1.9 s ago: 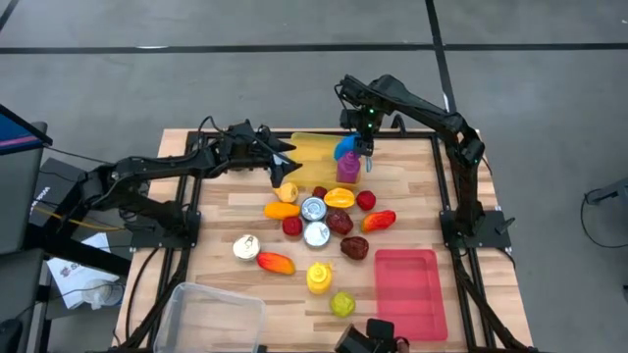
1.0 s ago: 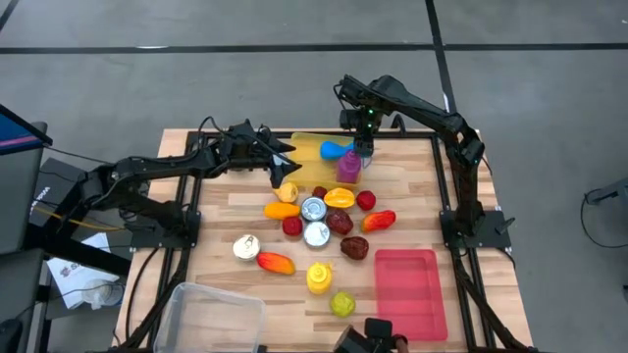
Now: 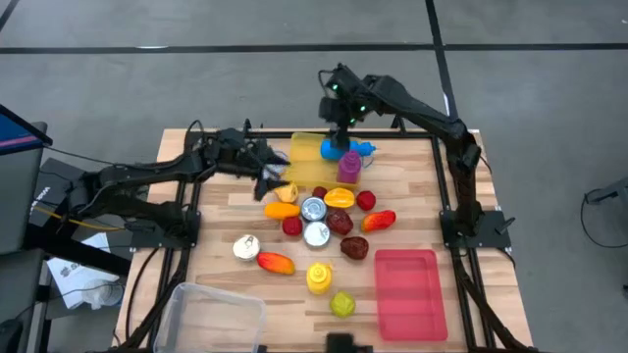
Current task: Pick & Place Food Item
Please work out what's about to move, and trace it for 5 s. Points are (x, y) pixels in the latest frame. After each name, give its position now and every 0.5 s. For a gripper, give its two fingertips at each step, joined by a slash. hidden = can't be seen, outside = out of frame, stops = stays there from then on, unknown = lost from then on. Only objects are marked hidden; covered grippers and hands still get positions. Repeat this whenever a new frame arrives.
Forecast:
yellow bottle: (319, 277) (319, 277) (319, 277) (319, 277) (319, 277) (319, 277) (319, 277) (319, 277) (319, 277) (319, 274) (314, 255)
robot's left gripper: (292, 168)/(291, 187) (290, 216)/(283, 238) (284, 211)/(279, 232) (284, 213)/(279, 234) (297, 237)/(287, 263) (311, 254)/(300, 279) (314, 258)/(302, 285) (325, 264)/(312, 291) (332, 265)/(320, 292) (330, 267)/(325, 281) (322, 249)/(317, 265)
robot's right gripper: (325, 139)/(326, 124) (264, 147)/(261, 126) (255, 172)/(250, 146) (321, 173)/(320, 152) (353, 205)/(355, 187) (355, 217)/(357, 198) stops

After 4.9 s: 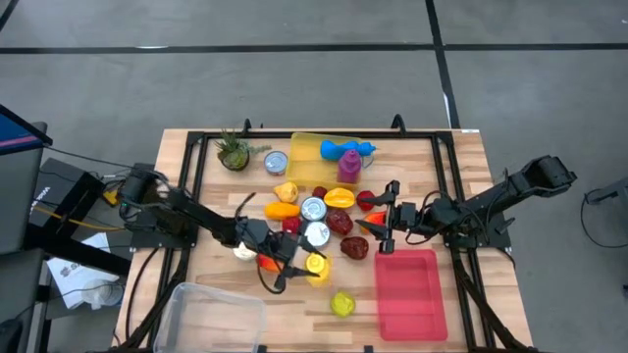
yellow bottle: (317, 268) (302, 206) (303, 164) (303, 155) (299, 152) (298, 157) stops
robot's left gripper: (326, 258)/(320, 274) (306, 193)/(307, 210) (308, 145)/(314, 158) (306, 137)/(313, 147) (302, 135)/(310, 143) (300, 138)/(309, 146) (300, 141)/(308, 149) (299, 141)/(310, 153) (300, 142)/(311, 154) (296, 131)/(307, 145) (290, 138)/(296, 156)
robot's right gripper: (355, 220)/(357, 202) (355, 220)/(357, 202) (355, 221)/(357, 202) (355, 221)/(357, 203) (355, 221)/(357, 203) (355, 221)/(357, 203) (355, 221)/(358, 202) (355, 220)/(358, 201) (355, 220)/(358, 201) (353, 218)/(356, 199) (360, 167)/(370, 159)

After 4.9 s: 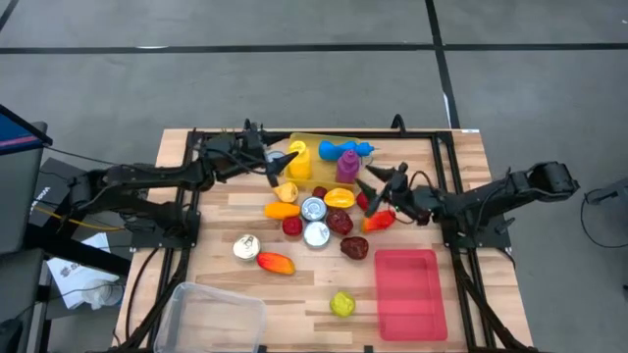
robot's left gripper: (291, 135)/(299, 153) (286, 143)/(291, 161) (284, 148)/(287, 168) (278, 148)/(280, 168) stops
robot's right gripper: (356, 177)/(366, 166) (367, 148)/(376, 146) (372, 147)/(380, 150) (371, 144)/(378, 148) (364, 145)/(368, 148) (365, 145)/(367, 147) (363, 146)/(363, 146) (361, 146)/(361, 146) (354, 138)/(354, 138) (381, 145)/(381, 145) (367, 147)/(378, 149)

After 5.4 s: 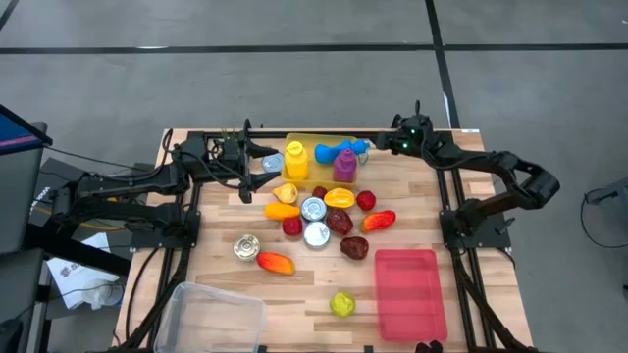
robot's right gripper: (369, 138)/(379, 141) (368, 141)/(377, 144) (364, 137)/(371, 140) (364, 140)/(369, 142) (364, 142)/(367, 143) (364, 142)/(364, 142) (365, 142)/(365, 142) (371, 150)/(372, 150) (364, 148)/(371, 148) (366, 136)/(374, 139) (359, 135)/(366, 137)

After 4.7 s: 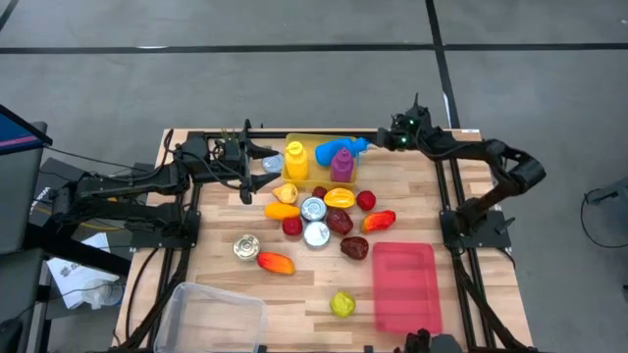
blue bottle: (339, 150) (339, 151) (337, 154) (334, 150) (333, 148) (333, 147) (332, 146) (332, 145) (332, 146) (329, 147) (326, 147)
pink tray: (406, 287) (404, 284) (404, 284) (404, 284) (404, 284) (404, 284) (404, 283) (402, 278) stops
robot's right gripper: (363, 137)/(371, 140) (357, 140)/(364, 143) (355, 148)/(363, 151) (356, 151)/(363, 152) (358, 148)/(359, 148) (357, 148)/(358, 148) (356, 146)/(363, 148) (352, 136)/(361, 140) (346, 140)/(353, 144) (347, 140)/(348, 141) (346, 141)/(346, 141)

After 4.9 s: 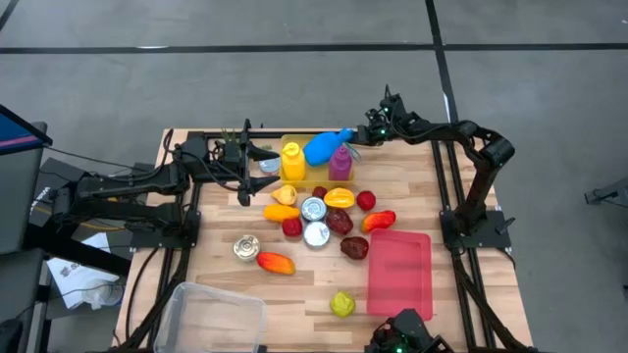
robot's left gripper: (280, 156)/(281, 176) (280, 156)/(281, 176) (281, 157)/(281, 177) (281, 158)/(281, 178) (281, 158)/(281, 177) (281, 158)/(281, 178) (281, 158)/(281, 178) (281, 158)/(281, 178) (281, 158)/(281, 178) (291, 164)/(292, 183) (297, 169)/(298, 188)
robot's right gripper: (346, 141)/(347, 141) (350, 129)/(350, 129) (363, 140)/(366, 140) (360, 132)/(365, 130) (357, 135)/(360, 134) (356, 143)/(360, 140) (356, 134)/(361, 132) (353, 134)/(358, 132) (348, 147)/(353, 145) (347, 114)/(354, 110) (354, 132)/(360, 130)

